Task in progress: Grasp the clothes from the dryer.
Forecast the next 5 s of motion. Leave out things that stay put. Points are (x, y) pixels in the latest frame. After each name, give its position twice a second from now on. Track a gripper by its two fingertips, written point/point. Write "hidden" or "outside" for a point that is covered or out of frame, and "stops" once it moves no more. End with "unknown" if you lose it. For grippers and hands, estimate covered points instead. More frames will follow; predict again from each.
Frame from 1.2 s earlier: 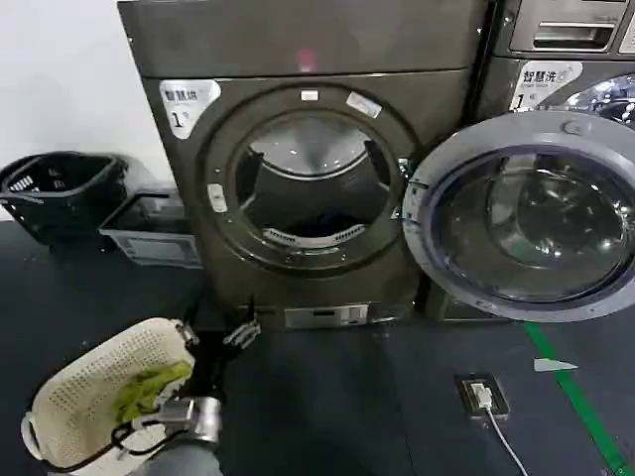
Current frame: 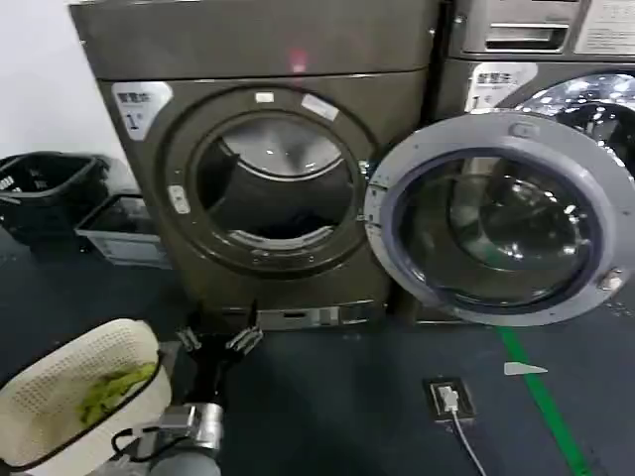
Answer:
dark blue garment: (295, 229) (275, 231) (265, 232) (264, 241) (265, 252) (267, 265) (269, 279) (266, 289) stops
robot's left gripper: (213, 305)/(255, 305) (215, 305)/(256, 305) (213, 304)/(254, 303) (211, 301)/(253, 301) (207, 300)/(249, 300) (207, 301)/(249, 301) (207, 302)/(249, 302) (207, 296)/(248, 295) (234, 248)/(268, 250) (284, 235)/(301, 257) (273, 270)/(274, 296)

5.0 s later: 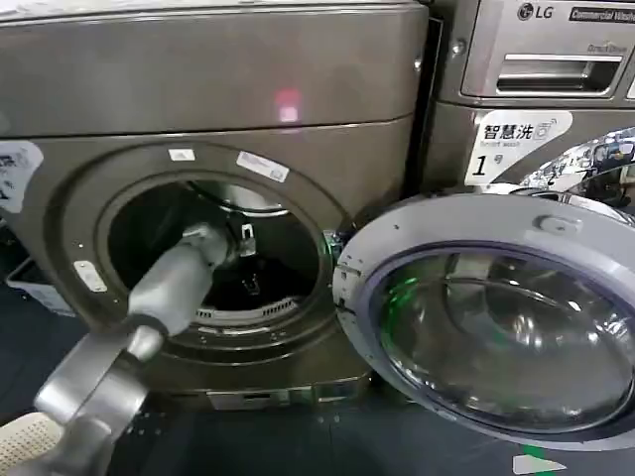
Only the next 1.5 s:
dark blue garment: (266, 289) (269, 284) (272, 279) (258, 258)
robot's left gripper: (273, 270)/(274, 296) (267, 299)/(267, 299) (277, 278)/(277, 278) (268, 237)/(268, 237)

